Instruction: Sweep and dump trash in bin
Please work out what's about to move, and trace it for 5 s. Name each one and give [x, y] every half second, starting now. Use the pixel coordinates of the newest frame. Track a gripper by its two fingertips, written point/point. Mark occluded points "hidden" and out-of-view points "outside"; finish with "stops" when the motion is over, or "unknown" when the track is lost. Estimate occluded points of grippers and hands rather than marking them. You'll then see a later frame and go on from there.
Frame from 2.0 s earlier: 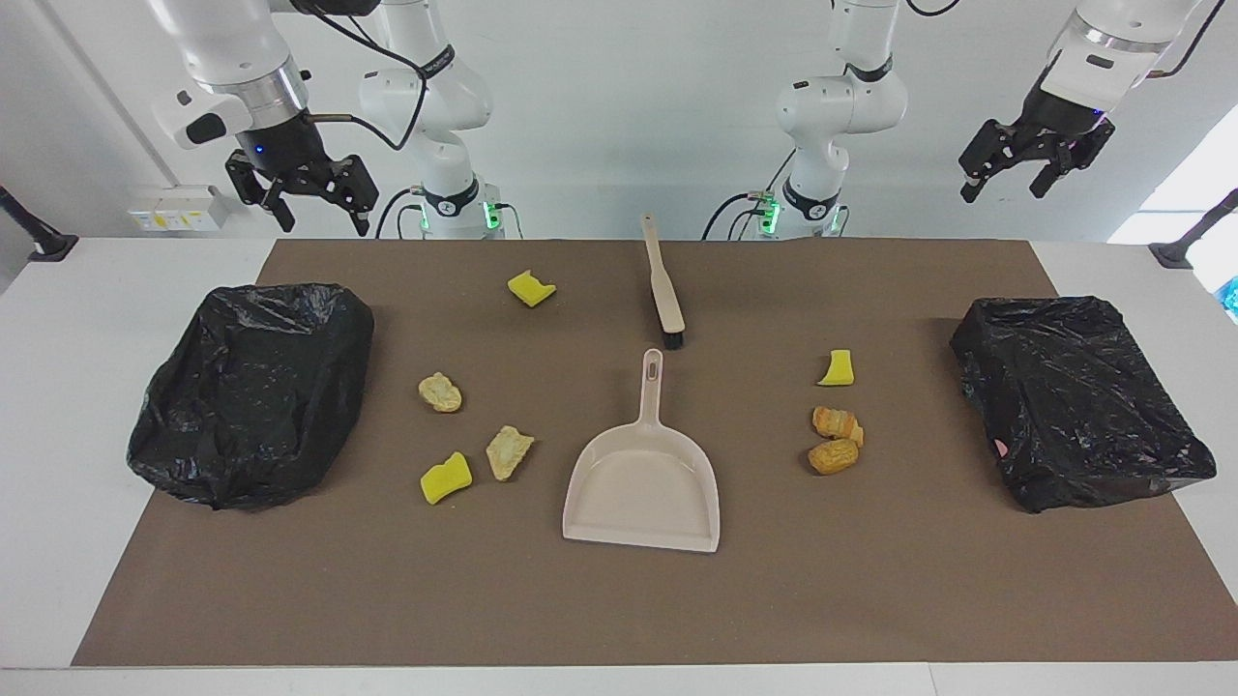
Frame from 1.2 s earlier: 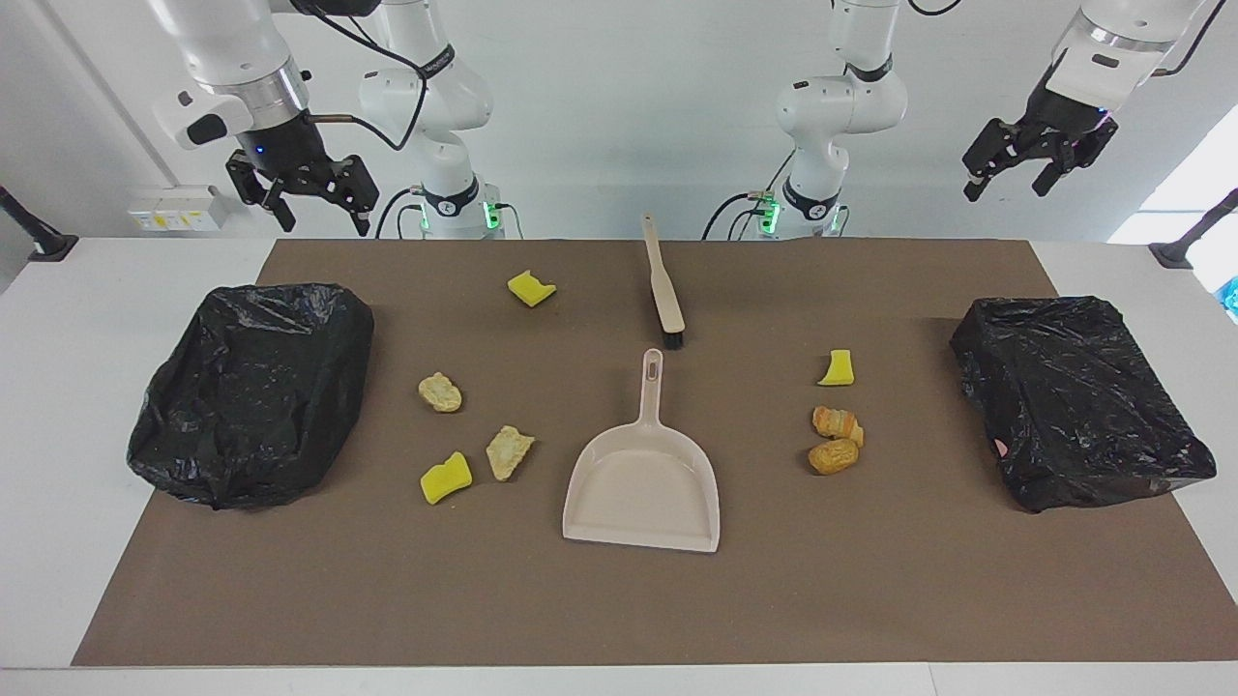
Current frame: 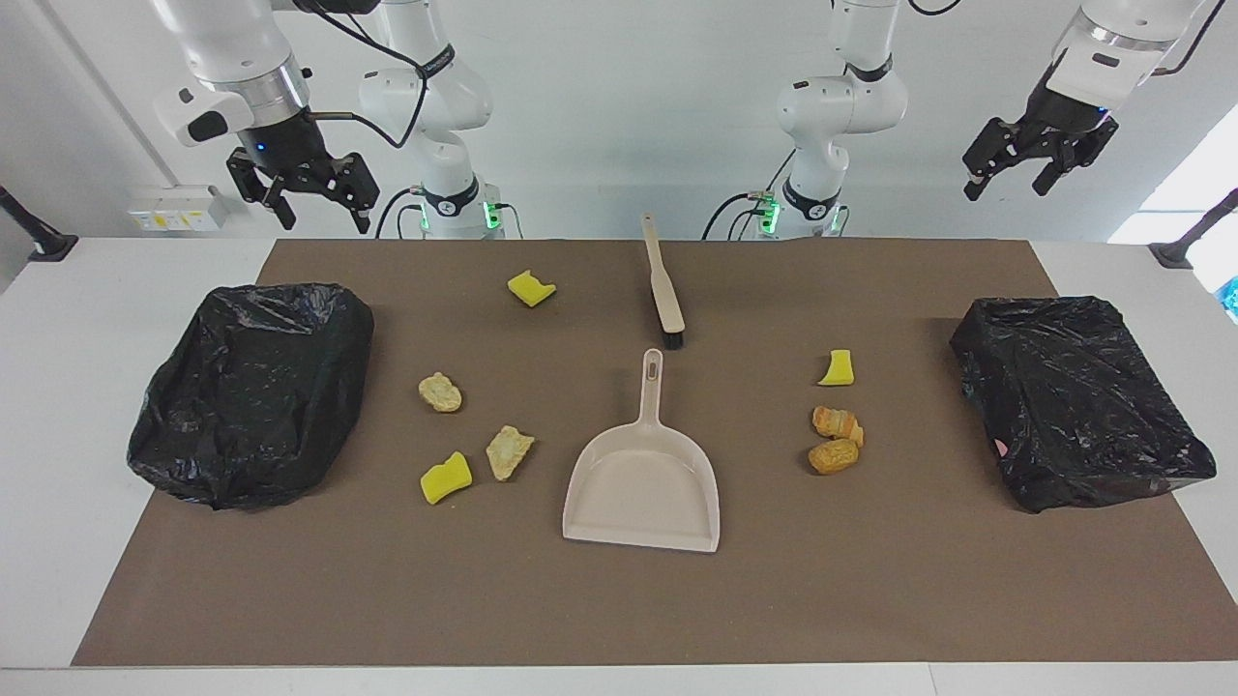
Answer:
robot's left gripper: [978, 196]/[1041, 191] [978, 196]/[1041, 191] [978, 196]/[1041, 191] [978, 196]/[1041, 191] [978, 196]/[1041, 191] [978, 196]/[1041, 191] [978, 196]/[1041, 191] [978, 196]/[1041, 191] [978, 196]/[1041, 191] [947, 191]/[1012, 188] [803, 189]/[863, 192]
robot's right gripper: [294, 225]/[363, 230] [294, 226]/[363, 230] [295, 226]/[364, 230] [295, 226]/[364, 230] [296, 226]/[365, 230] [296, 226]/[365, 230] [296, 226]/[365, 230] [302, 227]/[370, 231] [348, 247]/[415, 248] [436, 292]/[500, 295] [516, 343]/[577, 346]

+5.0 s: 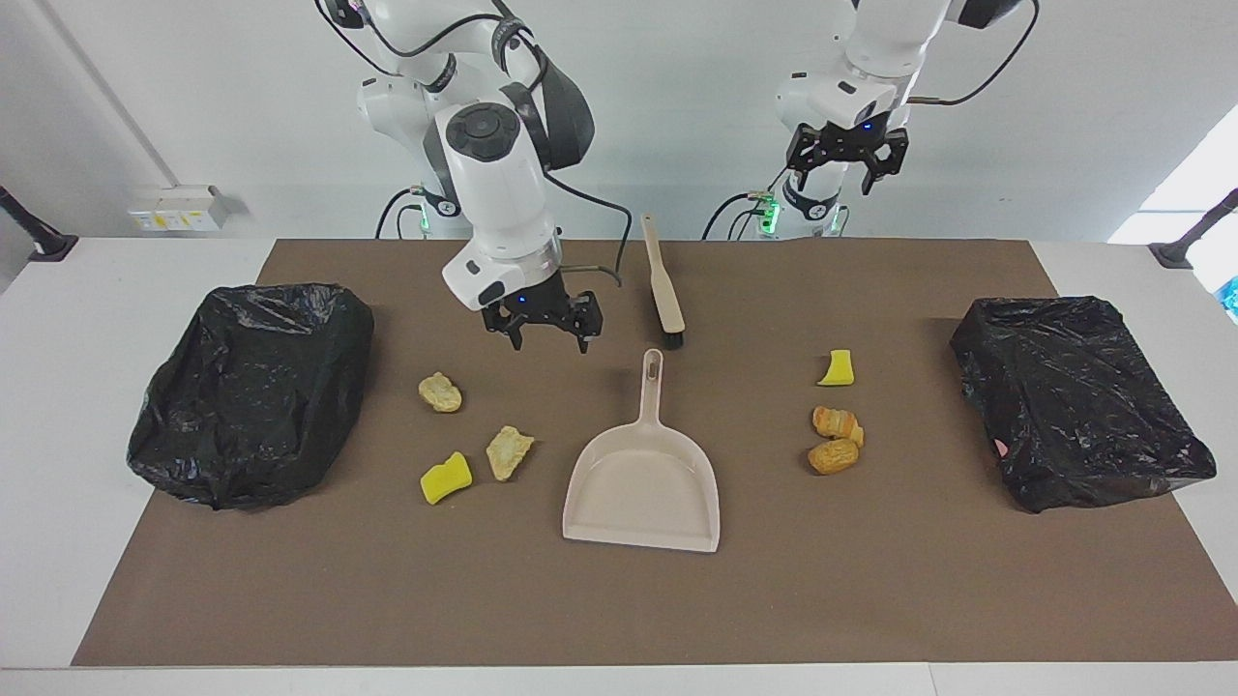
beige dustpan: [642, 476] [642, 476] [642, 476] [642, 476] [642, 476] [650, 476] [632, 474] [632, 447] [628, 398] [621, 370] [615, 368]
beige hand brush with black bristles: [663, 286] [663, 286] [663, 286] [663, 286] [663, 286] hidden [700, 294] [795, 290] [884, 307] [857, 338] [784, 347]
yellow sponge piece: [838, 369] [838, 369] [838, 369] [838, 369] [838, 369] [838, 369] [838, 369] [838, 369] [838, 369] [825, 379] [764, 379]
robot's left gripper: [803, 189]/[863, 192] [716, 219]/[768, 224] [653, 237]/[700, 241] [634, 246]/[679, 249] [634, 249]/[672, 251] [652, 254]/[664, 254] [691, 254]/[704, 254] [775, 240]/[789, 239] [863, 264]/[874, 258] [828, 299]/[840, 295] [758, 307]/[771, 306]
robot's right gripper: [516, 343]/[577, 346] [561, 384]/[620, 385] [614, 392]/[671, 394] [620, 396]/[675, 398] [634, 400]/[675, 400] [641, 402]/[659, 401] [622, 395]/[641, 393] [587, 372]/[605, 366] [552, 354]/[562, 340] [545, 349]/[549, 333] [540, 355]/[543, 340]

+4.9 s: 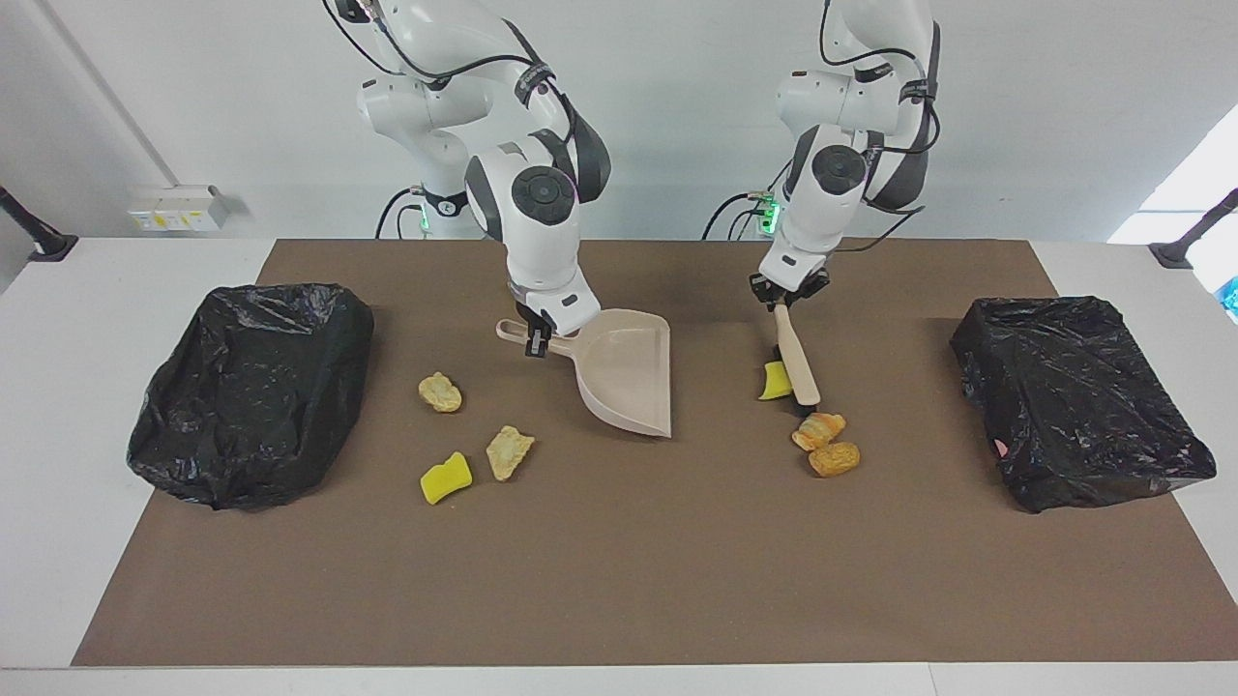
beige hand brush with black bristles: [795, 350] [720, 331] [819, 355] [889, 403] [842, 409] [745, 369] [695, 324] [738, 289] [740, 278] [705, 296] [706, 307]
yellow sponge piece: [776, 381] [696, 366] [740, 355] [749, 354] [748, 354] [737, 347] [712, 329] [712, 329] [708, 329] [694, 338] [683, 352]
striped croissant piece: [818, 429] [811, 429] [811, 429] [811, 429] [790, 422] [711, 392] [640, 362] stops
golden-brown bread roll: [834, 458] [834, 458] [834, 458] [834, 458] [809, 454] [742, 444] [725, 443] stops
robot's left gripper: [770, 310]/[783, 309] [697, 285]/[711, 286] [786, 303]/[800, 301] [865, 356]/[879, 354] [824, 364]/[838, 364] [734, 321]/[748, 323] [687, 277]/[701, 279] [743, 237]/[755, 231] [690, 245]/[700, 239] [669, 259]/[681, 256] [703, 253]/[716, 250]

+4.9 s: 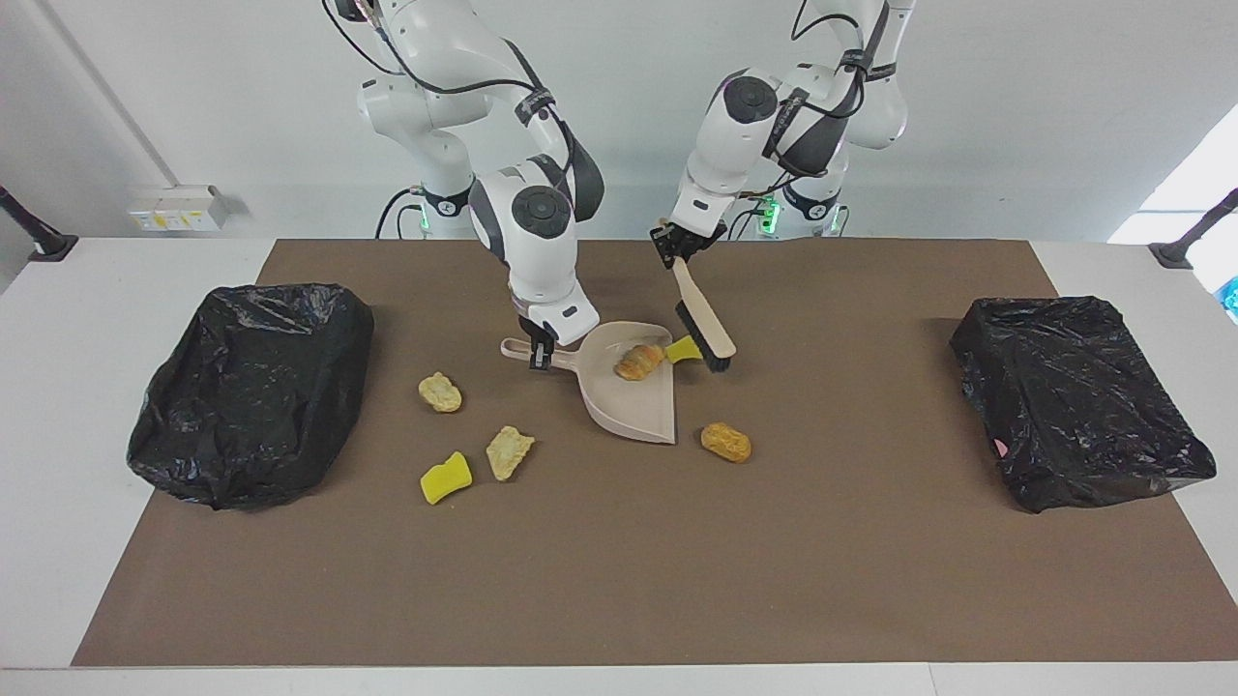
beige hand brush with black bristles: [700, 307] [739, 302] [694, 309] [671, 299] [778, 350] [874, 394] [852, 428] [773, 421] [728, 391] [697, 355] [689, 336]
yellow sponge piece: [683, 350] [685, 362] [669, 354] [649, 347] [654, 350] [654, 350] [654, 350] [654, 350] [654, 350] [652, 349] [637, 345]
striped croissant piece: [640, 362] [640, 362] [636, 360] [631, 356] [632, 356] [632, 356] [632, 356] [632, 356] [632, 356] [629, 356] [607, 351]
golden-brown bread roll: [725, 443] [725, 443] [725, 443] [725, 443] [725, 443] [725, 443] [724, 441] [715, 432] [693, 412] [659, 391] [608, 378]
robot's left gripper: [698, 259]/[710, 256] [729, 263]/[742, 263] [689, 264]/[703, 266] [666, 250]/[680, 253] [779, 304]/[795, 306] [878, 338]/[894, 341] [848, 380]/[863, 385] [779, 380]/[793, 386] [721, 322]/[734, 326] [671, 292]/[684, 295] [696, 292]/[710, 295]
robot's right gripper: [544, 371]/[546, 356] [544, 371]/[546, 356] [544, 370]/[546, 356] [544, 371]/[547, 356] [544, 371]/[547, 357] [545, 372]/[547, 357] [544, 372]/[547, 357] [544, 371]/[547, 357] [544, 371]/[546, 357] [542, 372]/[544, 357] [517, 375]/[519, 360]

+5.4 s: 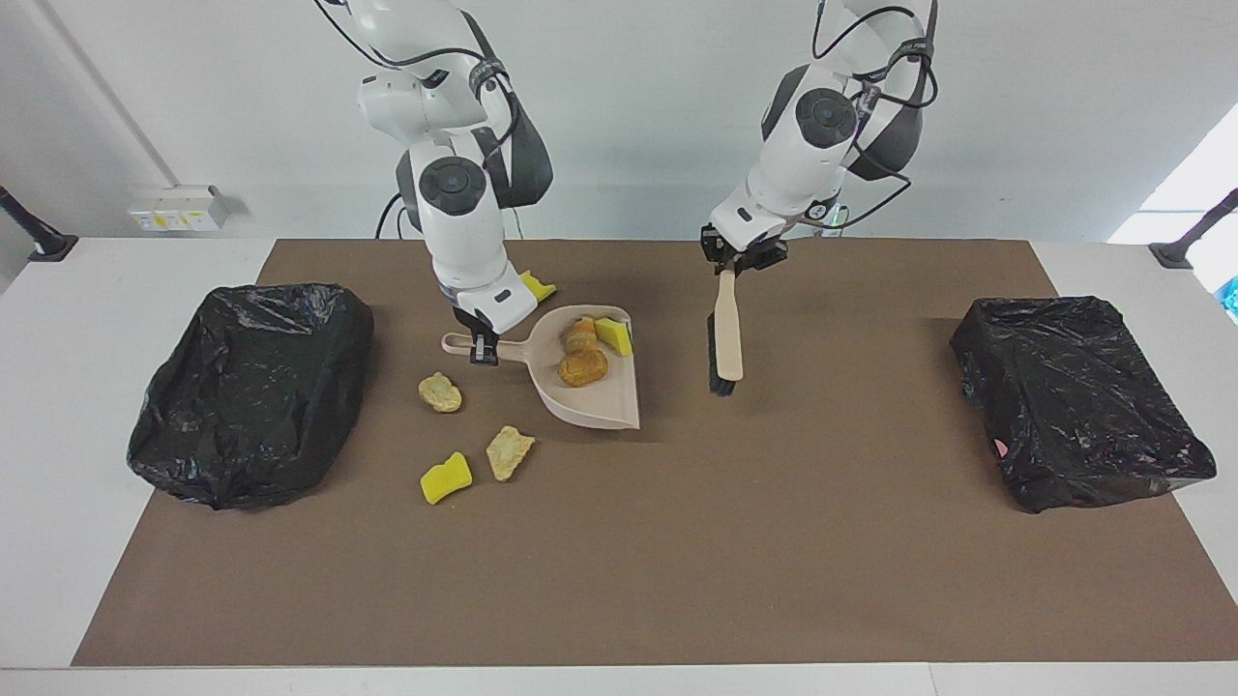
beige dustpan: [573, 363] [490, 348] [358, 331] [263, 326] [203, 328] [174, 327] [166, 322] [163, 303] [202, 308] [274, 328] [364, 350]
beige hand brush with black bristles: [723, 325] [719, 303] [698, 287] [679, 289] [674, 291] [667, 292] stops
yellow sponge piece: [613, 336] [537, 317] [415, 298] [327, 298] [274, 308] [267, 315] [269, 324] [267, 327] [267, 327] hidden hidden
striped croissant piece: [578, 338] [501, 321] [379, 302] [293, 298] [242, 303] [233, 308] [283, 327] [300, 333] [300, 333] hidden hidden
golden-brown bread roll: [582, 367] [503, 352] [372, 334] [277, 330] [220, 333] [235, 342] [288, 360] [300, 365] [300, 365] hidden hidden
robot's left gripper: [725, 264]/[740, 266] [719, 240]/[733, 241] [678, 248]/[691, 248] [658, 255]/[670, 255] [656, 257]/[673, 256] [649, 260]/[694, 258] [708, 291]/[754, 281] [789, 294]/[836, 282] [854, 299]/[901, 287] [901, 280]/[953, 272] [933, 250]/[992, 244]
robot's right gripper: [486, 362]/[488, 346] [390, 349]/[391, 331] [263, 340]/[267, 322] [138, 320]/[147, 303] [58, 301]/[69, 284] [61, 292]/[73, 274] [56, 281]/[68, 263] [44, 257]/[57, 240] [109, 248]/[126, 233] [204, 255]/[224, 245] [331, 267]/[352, 262]

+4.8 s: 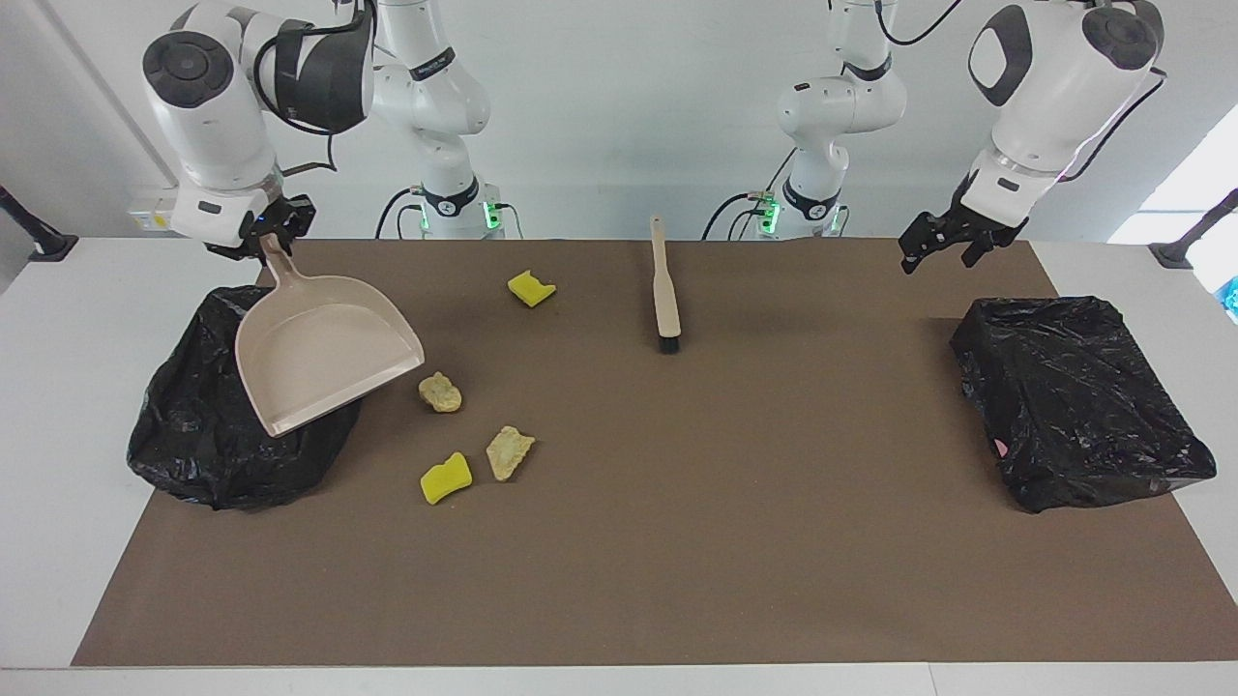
beige dustpan: [321, 342] [422, 360] [515, 387] [617, 454] [638, 463] [666, 476] stops
robot's left gripper: [920, 263]/[976, 257] [945, 252]/[1005, 247] [957, 252]/[1020, 245] [955, 253]/[1020, 248] [953, 252]/[1017, 247] [948, 252]/[1012, 248] [900, 282]/[967, 283] [830, 332]/[893, 333] [704, 368]/[763, 369] [641, 381]/[696, 383] [626, 380]/[678, 384]
robot's right gripper: [277, 261]/[299, 254] [414, 278]/[434, 275] [549, 317]/[567, 317] [607, 367]/[625, 367] [651, 397]/[669, 395] [637, 378]/[692, 373] [602, 330]/[662, 326] [593, 270]/[650, 265] [599, 227]/[650, 222] [613, 222]/[662, 217] [640, 235]/[686, 230]

